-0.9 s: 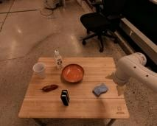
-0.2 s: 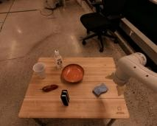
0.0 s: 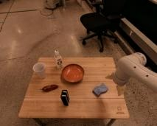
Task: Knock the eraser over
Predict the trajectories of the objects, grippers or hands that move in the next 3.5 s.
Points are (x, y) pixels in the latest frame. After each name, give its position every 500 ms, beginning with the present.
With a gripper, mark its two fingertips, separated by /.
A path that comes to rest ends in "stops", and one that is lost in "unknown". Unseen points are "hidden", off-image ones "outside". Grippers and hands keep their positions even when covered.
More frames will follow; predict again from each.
robot's right gripper: (117, 93)/(105, 77) (117, 93)/(105, 77) (117, 93)/(105, 77) (117, 93)/(105, 77) (111, 94)/(98, 78) (101, 98)/(88, 83) (92, 105)/(77, 91) (82, 107)/(67, 94)

